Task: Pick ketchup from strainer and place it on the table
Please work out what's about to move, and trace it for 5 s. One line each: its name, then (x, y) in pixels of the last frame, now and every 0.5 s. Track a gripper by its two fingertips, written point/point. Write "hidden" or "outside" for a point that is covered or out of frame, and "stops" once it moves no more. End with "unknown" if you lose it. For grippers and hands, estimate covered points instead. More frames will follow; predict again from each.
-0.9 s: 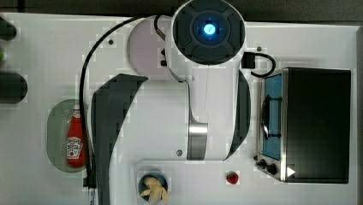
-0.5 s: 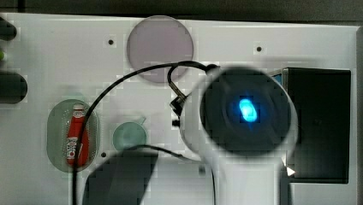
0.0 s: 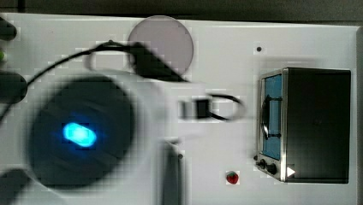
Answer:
red ketchup bottle: hidden (77, 138) (77, 138) (77, 138) (77, 138) (77, 137) (73, 136) (67, 135) (60, 135) (75, 120) (113, 89)
gripper: (171, 121)/(136, 93) (95, 136)/(61, 125) (49, 149)/(14, 147) (65, 151)/(36, 152) (81, 152)/(54, 152) (81, 148)/(56, 148) (81, 144)/(64, 143) (77, 147)/(59, 146) (63, 154)/(42, 150) (77, 134)/(56, 131) (126, 99)/(104, 90)

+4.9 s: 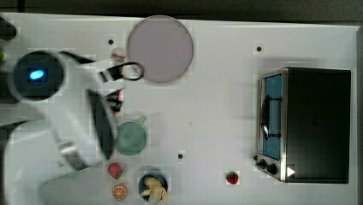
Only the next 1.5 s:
gripper: (111, 105)/(88, 98) (175, 91)/(155, 81) (209, 111)/(191, 99) (202, 120)/(187, 110)

